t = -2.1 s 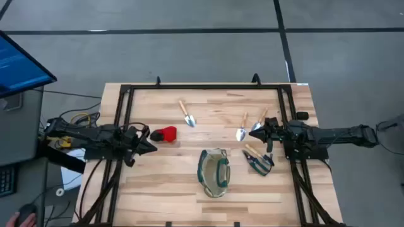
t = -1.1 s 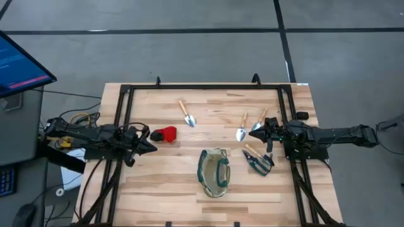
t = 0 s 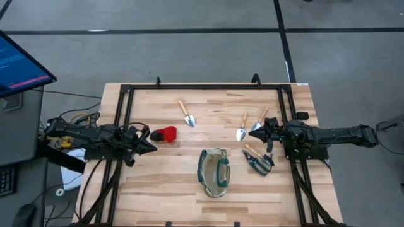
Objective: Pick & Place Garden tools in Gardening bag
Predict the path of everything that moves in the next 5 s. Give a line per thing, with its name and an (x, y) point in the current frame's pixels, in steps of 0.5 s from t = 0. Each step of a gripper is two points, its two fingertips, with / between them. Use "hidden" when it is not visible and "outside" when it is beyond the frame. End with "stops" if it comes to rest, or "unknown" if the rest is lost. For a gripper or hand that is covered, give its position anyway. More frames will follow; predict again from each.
red and black gloves: (164, 134) (164, 134) (164, 134) (164, 134) (164, 134) (164, 134) (164, 134) (164, 134) (165, 134) (166, 129) (167, 122)
left gripper: (157, 149)/(157, 150) (157, 148)/(157, 149) (153, 137)/(153, 139) (145, 112)/(145, 118) (175, 115)/(173, 124) (196, 106)/(200, 118) (191, 110)/(195, 122) (180, 118)/(182, 130) (169, 125)/(169, 137) (168, 123)/(167, 133) (168, 118)/(167, 125)

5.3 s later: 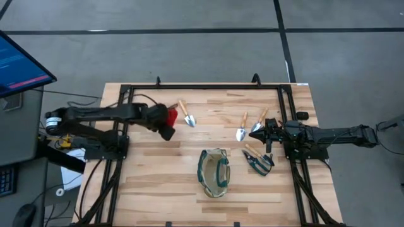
red and black gloves: (167, 117) (192, 116) (207, 134) (212, 158) (212, 163) (213, 161) (214, 164) (214, 166) stops
left gripper: (169, 115)/(168, 120) (192, 112)/(192, 118) (206, 132)/(206, 137) (213, 157)/(211, 162) (213, 161)/(211, 167) (213, 161)/(211, 167) (215, 162)/(213, 169) (210, 160)/(209, 164) (189, 146)/(192, 152) (183, 150)/(185, 157) (182, 153)/(184, 160)
right gripper: (249, 134)/(249, 136) (249, 134)/(249, 136) (249, 134)/(249, 136) (249, 134)/(249, 136) (249, 134)/(249, 136) (249, 134)/(249, 136) (249, 134)/(249, 136) (252, 130)/(253, 132) (261, 125)/(261, 129) (252, 122)/(247, 127) (249, 121)/(243, 123)

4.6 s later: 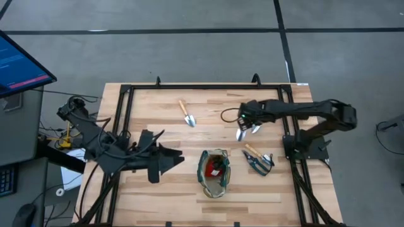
wide trowel with wooden handle: (242, 128) (243, 129) (240, 122) (238, 120) (238, 135) (239, 151) (237, 165) (228, 173) stops
left gripper: (182, 152)/(185, 159) (182, 154)/(184, 161) (182, 153)/(184, 161) (182, 152)/(184, 160) (180, 147)/(183, 155) (179, 142)/(182, 150) stops
right gripper: (249, 122)/(243, 127) (249, 120)/(242, 122) (243, 114)/(238, 117) (239, 113)/(235, 116) (240, 129)/(236, 133) (241, 145)/(237, 150) (239, 161)/(235, 166) (229, 167)/(226, 172) (227, 166)/(224, 171) (226, 167)/(223, 173) (227, 164)/(225, 174)

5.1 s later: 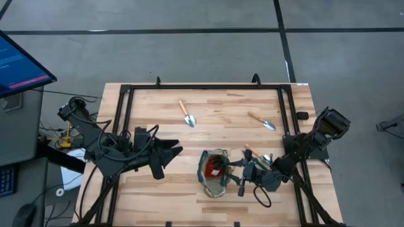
narrow trowel with wooden handle: (263, 122) (263, 122) (263, 122) (263, 122) (263, 122) (263, 122) (262, 121) (254, 118) (236, 113) (221, 119) (215, 120)
left gripper: (179, 141)/(183, 148) (180, 141)/(184, 149) (180, 141)/(184, 149) (179, 139)/(183, 146) (179, 139)/(183, 146) (179, 139)/(183, 146) (179, 138)/(183, 146) (179, 136)/(184, 146) (192, 127)/(197, 138) (210, 114)/(213, 126) (212, 107)/(213, 119)
right gripper: (227, 163)/(225, 175) (238, 145)/(235, 158) (254, 147)/(259, 154) (265, 127)/(263, 136) (266, 120)/(260, 128) (263, 115)/(257, 122) (259, 116)/(255, 120) (252, 111)/(249, 114) (233, 105)/(231, 109) (220, 110)/(217, 116) (215, 112)/(211, 119)

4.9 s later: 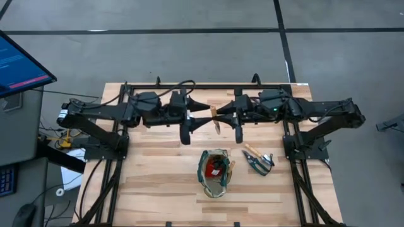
narrow trowel with wooden handle: (216, 120) (211, 123) (210, 123) (209, 124) (199, 131) (186, 139) (180, 143) (185, 141) (192, 144) (199, 149) (202, 152)
left gripper: (211, 107)/(213, 119) (215, 108)/(214, 120) (214, 110)/(214, 119) (213, 112)/(214, 118) (202, 120)/(203, 125) (188, 130)/(189, 135) (182, 135)/(182, 140) (187, 133)/(187, 138) (194, 137)/(193, 142) (201, 142)/(199, 146) (204, 145)/(202, 150)
right gripper: (216, 112)/(212, 118) (211, 115)/(208, 122) (213, 114)/(212, 125) (215, 113)/(216, 127) (224, 108)/(225, 122) (234, 102)/(235, 114) (237, 97)/(237, 108) (227, 94)/(227, 105) (226, 93)/(226, 103) stops

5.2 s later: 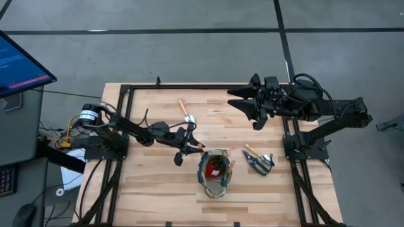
left gripper: (205, 146)/(203, 151) (206, 147)/(204, 151) (207, 145)/(204, 152) (204, 142)/(201, 150) (198, 138)/(196, 145) (197, 139)/(196, 143) (200, 144)/(200, 146) (200, 145)/(200, 147) (195, 133)/(195, 136) (184, 111)/(185, 118) (179, 107)/(179, 115)
right gripper: (227, 91)/(227, 102) (227, 93)/(227, 103) (226, 95)/(227, 106) (226, 98)/(227, 110) (226, 102)/(228, 114) (225, 103)/(228, 115) (225, 103)/(228, 115) (225, 104)/(227, 116) (224, 104)/(226, 116) (225, 99)/(224, 110) (227, 94)/(223, 104)

